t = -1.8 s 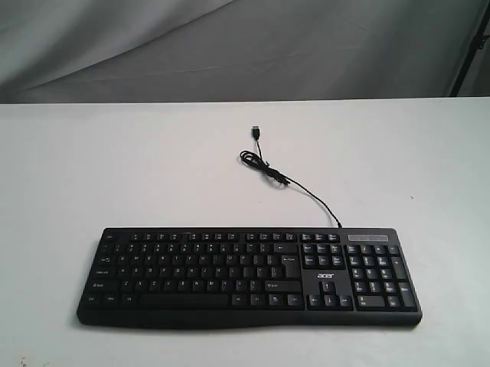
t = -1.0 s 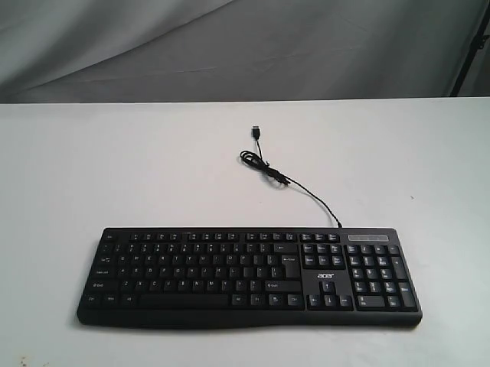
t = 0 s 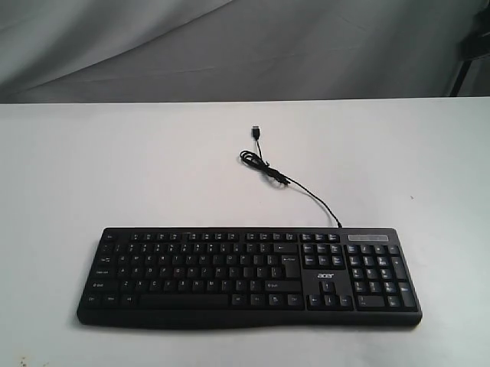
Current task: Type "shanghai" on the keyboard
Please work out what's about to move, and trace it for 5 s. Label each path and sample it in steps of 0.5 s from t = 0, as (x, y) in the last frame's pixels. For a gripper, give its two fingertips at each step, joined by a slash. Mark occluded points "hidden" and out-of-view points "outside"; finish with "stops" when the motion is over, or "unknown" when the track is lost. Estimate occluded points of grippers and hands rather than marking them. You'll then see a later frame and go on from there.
robot's right gripper: (466, 50)/(466, 50) (169, 188)/(169, 188) (119, 264)/(119, 264) (130, 267)/(130, 267) (130, 268)/(130, 268) (156, 239)/(156, 239) (189, 254)/(189, 254) (188, 262)/(188, 262) (187, 266)/(187, 266) (188, 271)/(188, 271) (147, 246)/(147, 246)

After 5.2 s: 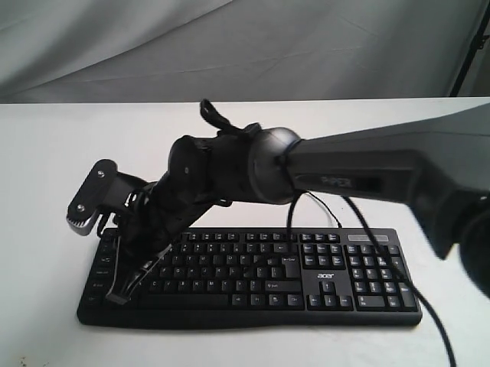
robot's right gripper: (123, 257)/(123, 257) (112, 266)/(112, 266) (116, 272)/(116, 272) (191, 270)/(191, 270) (188, 276)/(188, 276) (190, 284)/(190, 284) (171, 256)/(171, 256) (165, 262)/(165, 262) (169, 271)/(169, 271) (170, 256)/(170, 256) (190, 263)/(190, 263)

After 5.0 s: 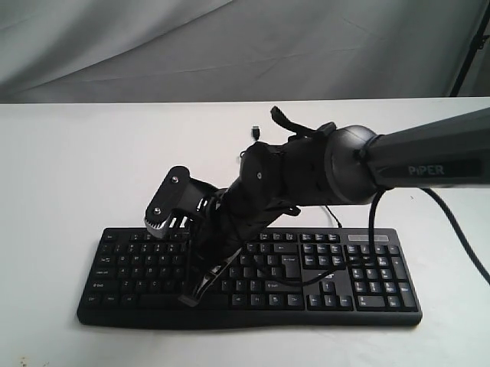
robot's right gripper: (190, 263)/(190, 263) (184, 263)/(184, 263) (144, 246)/(144, 246) (112, 259)/(112, 259) (116, 264)/(116, 264) (123, 253)/(123, 253) (211, 246)/(211, 246) (211, 250)/(211, 250) (213, 256)/(213, 256) (213, 258)/(213, 258) (212, 215)/(212, 215)

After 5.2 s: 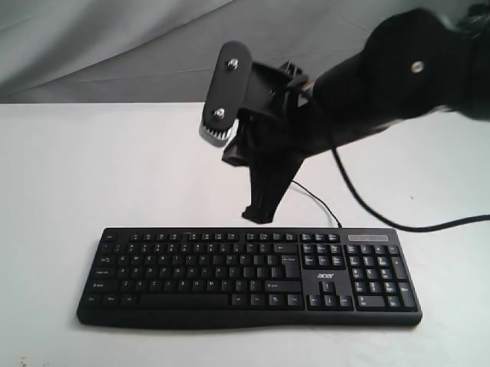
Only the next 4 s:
robot's right gripper: (230, 160)/(230, 160) (236, 104)/(236, 104) outside outside stops

